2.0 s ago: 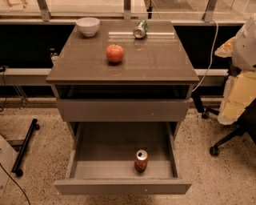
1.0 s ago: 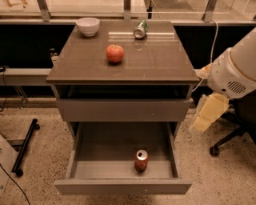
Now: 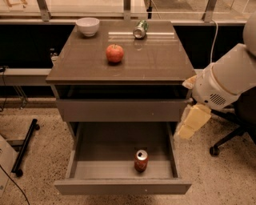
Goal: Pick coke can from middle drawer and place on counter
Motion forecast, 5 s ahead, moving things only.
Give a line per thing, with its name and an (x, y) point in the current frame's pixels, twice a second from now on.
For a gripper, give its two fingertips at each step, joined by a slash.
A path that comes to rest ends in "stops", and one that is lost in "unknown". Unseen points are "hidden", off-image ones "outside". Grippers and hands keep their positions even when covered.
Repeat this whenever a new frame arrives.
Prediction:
robot gripper with yellow fingers: (178, 138)/(183, 84) (165, 147)/(173, 95) (157, 151)/(167, 101) (152, 153)/(163, 105) (144, 155)/(159, 111) (142, 158)/(157, 117) (140, 161)/(155, 123) (139, 162)/(154, 129) (138, 164)/(154, 131) (136, 166)/(154, 134) (135, 168)/(154, 138)

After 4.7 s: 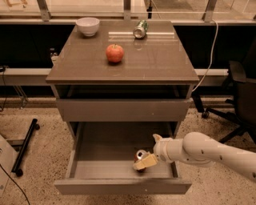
red coke can: (141, 161) (141, 161) (141, 160) (141, 159) (141, 158) (145, 149) (148, 140) (154, 126) (158, 103) (160, 76) (160, 73)
robot gripper with yellow fingers: (135, 167)/(154, 135) (135, 168)/(155, 140) (135, 166)/(153, 143) (135, 162)/(149, 146) (135, 159)/(146, 149) (139, 151)/(148, 139) (142, 142)/(151, 128) (148, 128)/(157, 112) (154, 105)/(161, 87) (156, 78)/(163, 58) (155, 75)/(163, 55)

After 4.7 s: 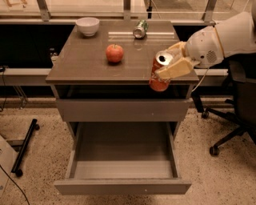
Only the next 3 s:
red coke can: (162, 71) (160, 73) (160, 62) (162, 49) (164, 42) (164, 44) (167, 49)
robot gripper with yellow fingers: (156, 73)/(164, 53) (155, 76)/(162, 56) (154, 64)/(162, 45) (155, 49)/(164, 31) (157, 41)/(167, 26) (157, 42)/(168, 29) (161, 46)/(171, 35)

